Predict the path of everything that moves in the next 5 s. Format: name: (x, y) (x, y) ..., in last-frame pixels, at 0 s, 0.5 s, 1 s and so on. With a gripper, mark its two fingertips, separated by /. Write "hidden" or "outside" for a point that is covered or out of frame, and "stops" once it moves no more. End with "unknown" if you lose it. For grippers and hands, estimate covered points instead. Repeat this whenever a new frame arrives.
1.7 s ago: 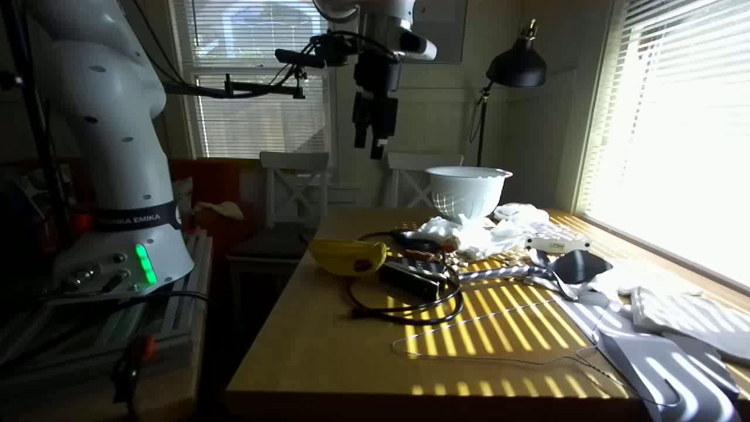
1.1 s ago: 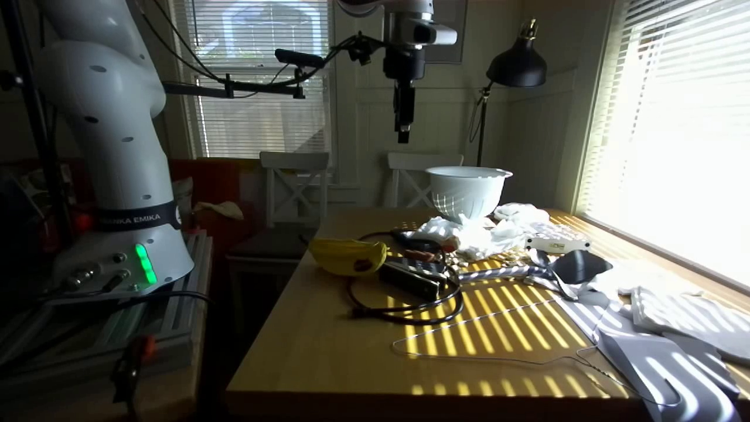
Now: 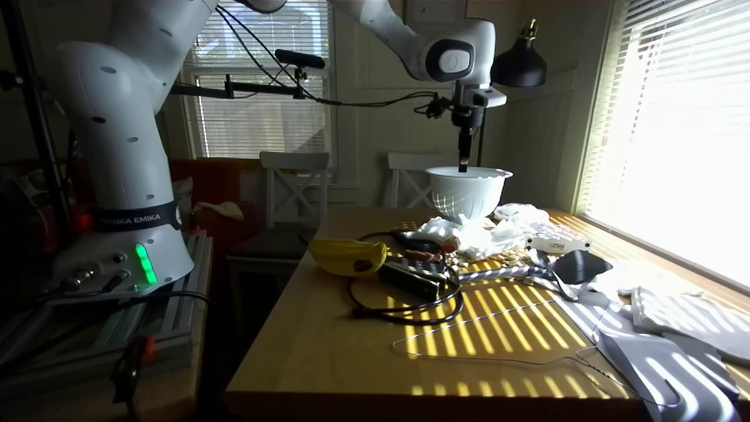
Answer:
white plastic colander: (468, 193) (468, 193) (466, 192) (463, 189) (425, 176) (384, 182) (375, 185) (376, 187) (384, 191) (390, 195) (392, 197)
gripper: (463, 171)/(463, 161) (469, 191)/(469, 183) (471, 186)/(470, 184) (471, 181)/(470, 180) (449, 168)/(447, 167) (411, 174)/(409, 173) (402, 181)/(399, 180) (400, 187)/(398, 185) (406, 192)/(404, 190) (412, 195)/(410, 194) (412, 196)/(411, 195)

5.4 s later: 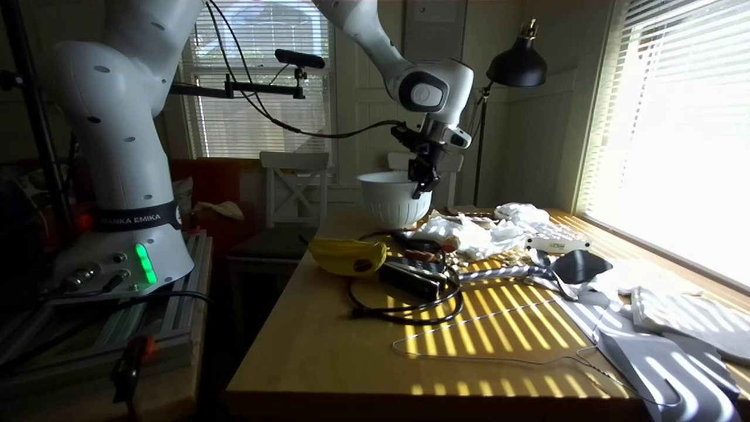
gripper: (416, 200)/(414, 198) (416, 203)/(411, 198) (422, 192)/(411, 180) (442, 173)/(427, 165) (444, 189)/(426, 181) (468, 188)/(438, 185) (472, 206)/(439, 203) (477, 210)/(443, 207) (475, 224)/(443, 220) (470, 241)/(446, 235) (462, 238)/(454, 236)

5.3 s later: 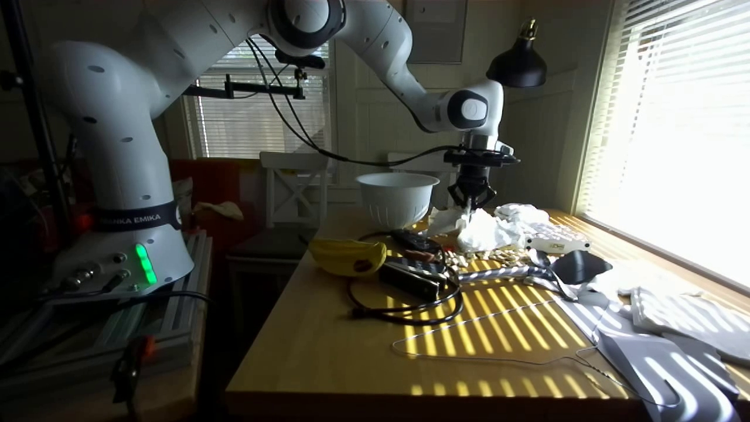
crumpled white paper towel: (471, 229) (457, 204) (442, 178) (426, 164) (418, 175) (411, 185) (405, 191) stops
gripper: (469, 222)/(468, 222) (490, 173)/(489, 173) (454, 150)/(453, 150) (416, 148)/(415, 148) (384, 169)/(384, 169) (409, 198)/(408, 198) (409, 197)/(408, 197) (401, 200)/(396, 198) (419, 183)/(402, 182) (446, 159)/(419, 162) (478, 175)/(443, 177)

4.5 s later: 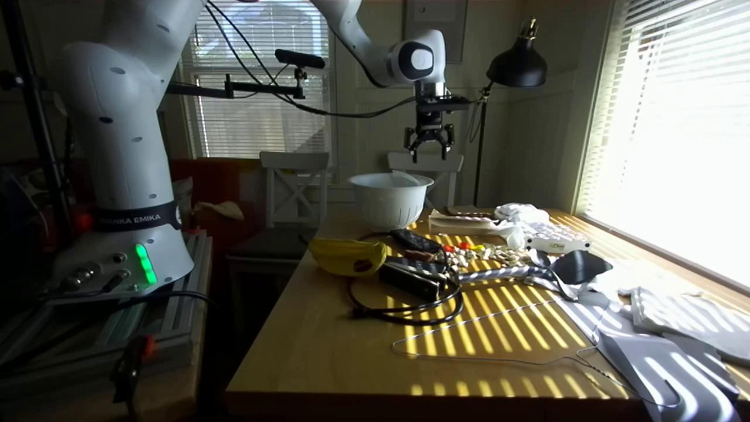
gripper: (444, 159)/(417, 163) (476, 173)/(442, 175) (488, 206)/(449, 204) (500, 208)/(463, 202) (523, 237)/(492, 221) (530, 256)/(510, 235) (540, 268)/(518, 246) (548, 275)/(523, 253) (550, 280)/(524, 260) (553, 287)/(526, 269) (537, 273)/(511, 256)

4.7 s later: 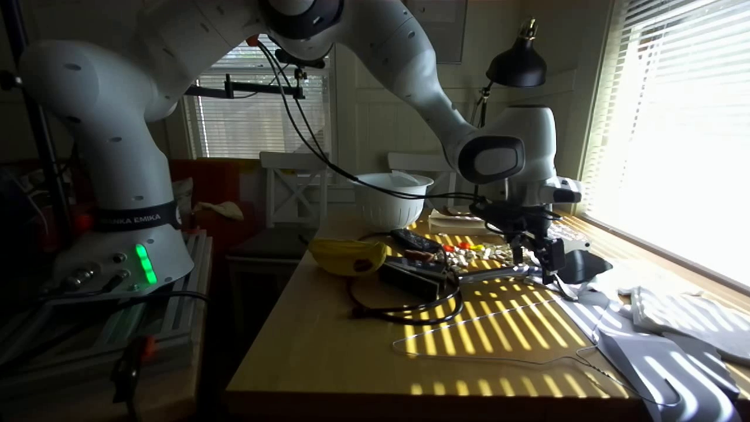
black spatula with steel handle: (539, 271) (539, 271) (539, 271) (539, 271) (539, 271) (539, 271) (538, 271) (531, 264) (500, 212) (490, 219) (499, 225)
dark serving spoon: (552, 279) (552, 279) (552, 279) (552, 279) (552, 279) (552, 279) (553, 278) (549, 273) (527, 234) (545, 290) (551, 310)
gripper: (547, 283)/(519, 265) (530, 271)/(504, 254) (527, 274)/(503, 257) (527, 272)/(506, 257) (532, 277)/(510, 261) (535, 281)/(516, 266) (531, 278)/(524, 273) (524, 273)/(518, 268) (498, 221)/(491, 216) (481, 219)/(473, 214) (491, 242)/(481, 239)

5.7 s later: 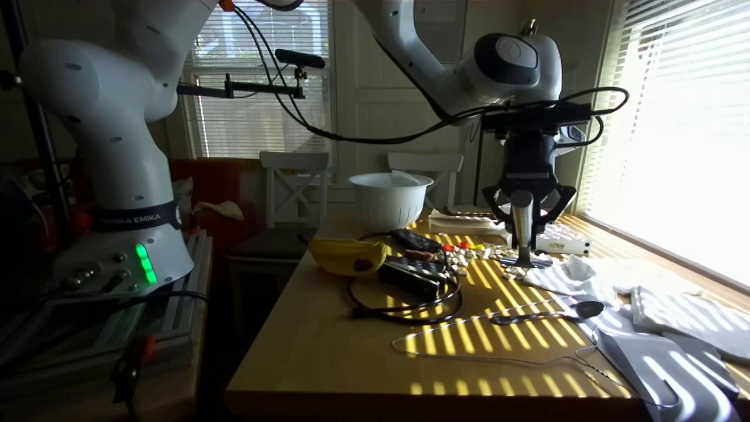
black spatula with steel handle: (524, 233) (524, 241) (493, 256) (485, 264) (488, 269) (486, 275) (483, 282) (493, 284) (501, 269) stops
gripper: (534, 249)/(519, 249) (530, 253)/(516, 252) (496, 266)/(483, 264) (492, 275)/(479, 273) (496, 281)/(483, 279) (497, 282)/(483, 280) (492, 290)/(478, 287) (501, 295)/(488, 292) (510, 275)/(497, 273) (513, 273)/(500, 270) (498, 286)/(485, 283)

